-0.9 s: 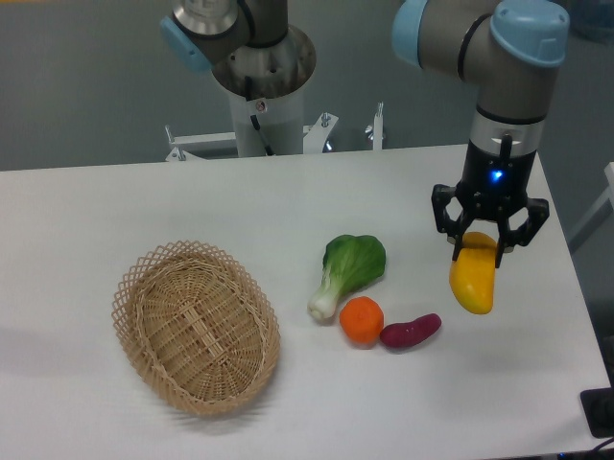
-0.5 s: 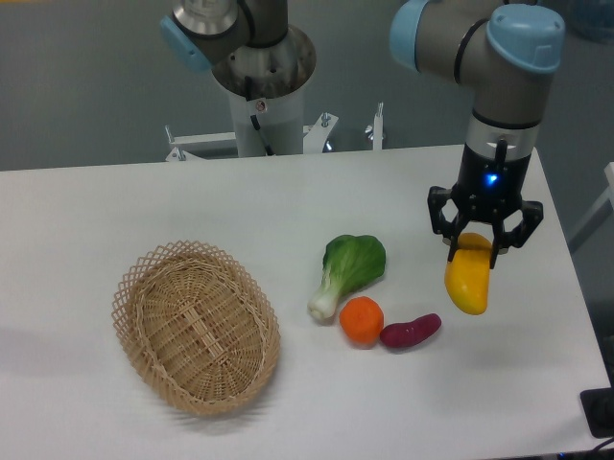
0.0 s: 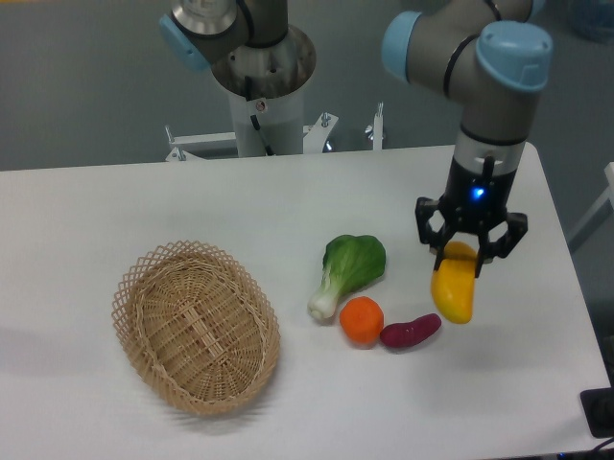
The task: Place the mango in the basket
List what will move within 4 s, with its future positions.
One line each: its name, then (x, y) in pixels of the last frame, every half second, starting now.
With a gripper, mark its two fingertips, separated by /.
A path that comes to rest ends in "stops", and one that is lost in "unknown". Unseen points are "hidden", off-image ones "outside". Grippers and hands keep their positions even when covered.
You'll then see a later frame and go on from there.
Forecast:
yellow mango: (454, 282) (376, 328) (272, 344) (227, 349) stops
gripper: (472, 270)/(445, 265) (410, 320)/(382, 317) (283, 335)/(256, 333) (239, 336)/(217, 332) (241, 339)/(216, 335) (250, 337)/(203, 329) (260, 332)/(206, 323) (335, 323)/(275, 323) (413, 270)/(355, 257)

